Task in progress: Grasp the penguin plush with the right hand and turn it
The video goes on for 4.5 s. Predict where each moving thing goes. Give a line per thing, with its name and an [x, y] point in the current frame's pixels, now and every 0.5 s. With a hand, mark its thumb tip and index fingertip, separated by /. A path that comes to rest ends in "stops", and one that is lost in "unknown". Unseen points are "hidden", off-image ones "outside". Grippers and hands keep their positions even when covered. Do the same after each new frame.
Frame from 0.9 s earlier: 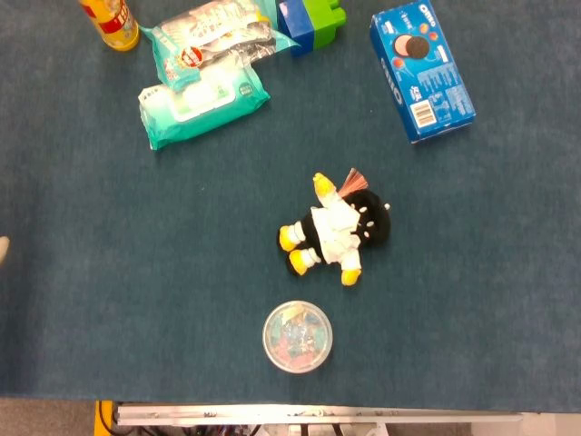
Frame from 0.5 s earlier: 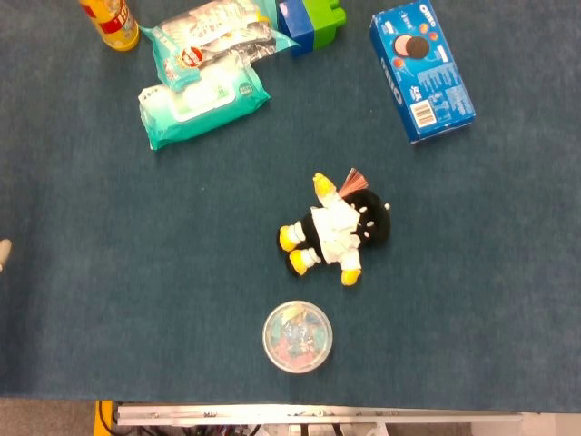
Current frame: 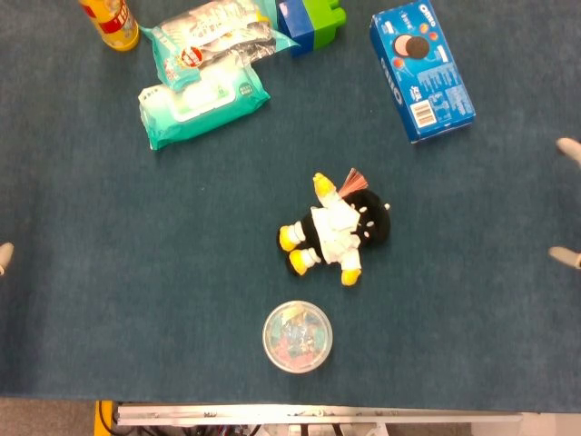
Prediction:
right robot hand: [550, 251]/[558, 142] [461, 251]/[455, 151] [410, 236]/[395, 154] [369, 241]/[351, 164] [345, 253]/[325, 176] [349, 249]/[328, 169] [338, 262]/[315, 182] [339, 258]/[318, 176] [354, 263]/[330, 179] [425, 246]/[400, 156]

